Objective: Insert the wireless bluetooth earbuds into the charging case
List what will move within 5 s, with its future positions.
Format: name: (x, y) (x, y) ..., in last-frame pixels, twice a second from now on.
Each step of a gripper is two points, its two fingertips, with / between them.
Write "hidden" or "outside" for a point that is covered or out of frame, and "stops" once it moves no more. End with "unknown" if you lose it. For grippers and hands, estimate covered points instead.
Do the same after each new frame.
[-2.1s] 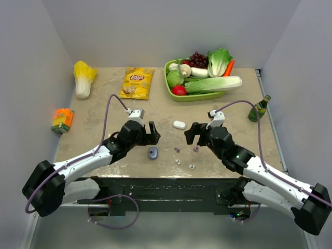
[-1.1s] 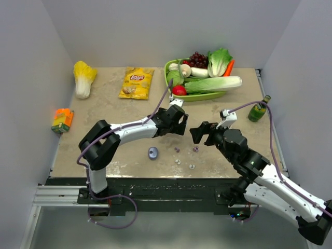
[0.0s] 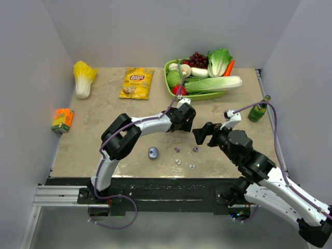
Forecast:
robot's left gripper: (171, 123)/(186, 127) (171, 123)/(186, 126) (172, 124)/(184, 127) (166, 123)/(178, 127) (161, 133)/(170, 142) (162, 131)/(170, 144) stops
robot's right gripper: (193, 130)/(210, 128) (193, 130)/(210, 128) (193, 130)/(209, 128) (195, 119)/(212, 118) (185, 120)/(202, 116) (169, 133)/(183, 125) (163, 137)/(176, 129) (163, 137)/(176, 129) (166, 135)/(179, 128) (169, 131)/(182, 124) (165, 134)/(174, 129)

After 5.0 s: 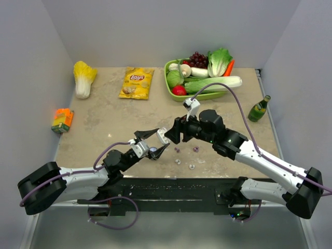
white charging case: (163, 136) (164, 136) (164, 136) (172, 133) (177, 134) (173, 143) (173, 144) (174, 143) (173, 144) (167, 144) (157, 143)
robot's left gripper: (160, 129)/(169, 143) (160, 129)/(169, 143) (160, 129)/(169, 143) (165, 127)/(177, 144) (171, 136)/(177, 151) (175, 140)/(175, 155) (175, 144)/(175, 153) (176, 142)/(176, 151) (176, 144)/(176, 149) (169, 145)/(170, 150) (158, 144)/(160, 148)
robot's right gripper: (165, 134)/(174, 128) (166, 134)/(170, 131) (168, 133)/(168, 132) (176, 126)/(176, 126) (184, 126)/(184, 126) (176, 138)/(177, 138) (176, 138)/(176, 138) (176, 138)/(176, 138) (176, 139)/(176, 138) (177, 129)/(187, 120) (192, 138)/(202, 135)

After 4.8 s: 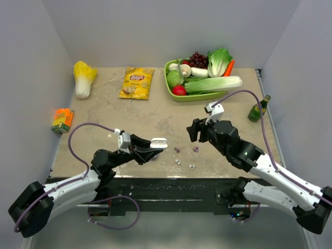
white charging case: (159, 143) (156, 143) (155, 143) (155, 143) (156, 143) (156, 143) (156, 143) (156, 143) (156, 142) (160, 144) (165, 146)
white earbud: (178, 162) (178, 162) (178, 162) (178, 162) (178, 162) (178, 162) hidden (175, 161) (176, 154) (177, 149) (177, 149)
robot's left gripper: (161, 144)/(162, 149) (159, 144)/(161, 149) (157, 143)/(159, 148) (157, 143)/(159, 148) (158, 143)/(160, 148) (158, 143)/(160, 148) (158, 143)/(160, 148) (158, 143)/(160, 148) (158, 143)/(160, 147) (159, 141)/(161, 146) (168, 147)/(168, 152)
robot's right gripper: (187, 128)/(200, 123) (189, 142)/(198, 140) (178, 159)/(184, 156) (178, 160)/(184, 157) (178, 161)/(183, 158) (178, 161)/(183, 158) (175, 161)/(180, 158) (175, 160)/(176, 160) (177, 155)/(177, 154) (183, 136)/(184, 136) (178, 149)/(178, 149)

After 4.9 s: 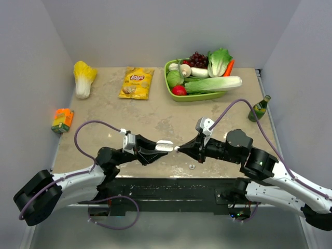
white charging case: (164, 146) (170, 149) (170, 149) (170, 149) (171, 146) (163, 145) (162, 151) stops
white earbud: (177, 148) (175, 152) (174, 153) (174, 152) (175, 149) (168, 148) (167, 154) stops
white earbud: (192, 167) (192, 167) (192, 167) (192, 167) (192, 167) (192, 167) hidden (192, 167) (192, 166) (189, 161) (188, 160)
robot's left gripper: (166, 146)/(167, 152) (173, 149)/(173, 155) (173, 150)/(173, 156) (174, 150)/(173, 156) (173, 147)/(173, 153) (164, 145)/(165, 150) (164, 151)/(165, 157) stops
robot's right gripper: (179, 148)/(179, 148) (177, 152)/(177, 152) (177, 152)/(177, 151) (176, 150)/(176, 150) (177, 151)/(181, 143) (188, 151)/(192, 149) (187, 165)/(191, 164) (193, 167)/(193, 167) (194, 169)/(194, 169) (191, 163)/(192, 163) (191, 154)/(192, 155)

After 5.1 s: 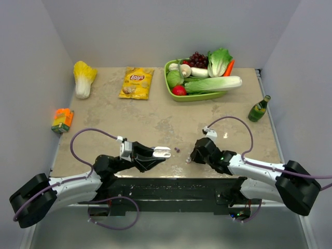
white charging case: (162, 153) (162, 153) (162, 153) (162, 153) (162, 149) (164, 151) (173, 149) (177, 151) hidden hidden hidden
white earbud: (166, 155) (166, 155) (166, 155) (167, 155) (167, 152) (168, 154) (177, 153) (180, 155) hidden hidden hidden
white earbud: (188, 160) (187, 161) (187, 161) (186, 161) (188, 144) (187, 142) (182, 142) hidden hidden hidden hidden
robot's left gripper: (164, 153)/(165, 158) (164, 153)/(165, 158) (165, 153)/(165, 158) (165, 153)/(165, 158) (165, 150)/(166, 155) (166, 152)/(168, 157) (174, 152)/(174, 157) (178, 152)/(178, 157) stops
robot's right gripper: (191, 155)/(194, 155) (188, 158)/(192, 159) (188, 158)/(190, 159) (188, 159)/(188, 159) (190, 142)/(190, 142) (189, 137)/(189, 137) (184, 139)/(184, 139) (178, 142)/(178, 142) (177, 145)/(177, 145) (177, 148)/(177, 148) (176, 148)/(176, 148)

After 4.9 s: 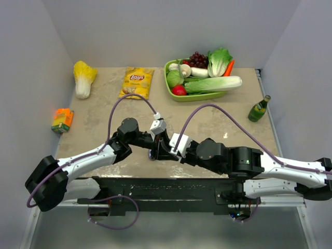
white charging case: hidden hidden hidden hidden (178, 155) (178, 155) (178, 155) (178, 152) (173, 142) (171, 140) (170, 142)
white earbud: hidden hidden hidden hidden hidden hidden hidden (180, 157) (176, 145) (175, 142) hidden
white earbud: hidden hidden hidden hidden hidden hidden hidden (174, 151) (169, 143) (168, 141) hidden
robot's left gripper: (179, 154)/(178, 159) (179, 155)/(178, 160) (180, 156)/(178, 160) (180, 155)/(178, 160) (180, 155)/(178, 160) (180, 156)/(177, 161) (180, 156)/(177, 161) (180, 154)/(178, 159) (175, 142)/(176, 148) stops
robot's right gripper: (176, 148)/(176, 148) (176, 149)/(176, 149) (175, 150)/(175, 150) (176, 149)/(176, 149) (175, 148)/(175, 148) (174, 148)/(174, 148) (172, 151)/(174, 146) (189, 136)/(194, 130) (186, 133)/(192, 130) (179, 132)/(185, 128) (174, 135)/(179, 130)

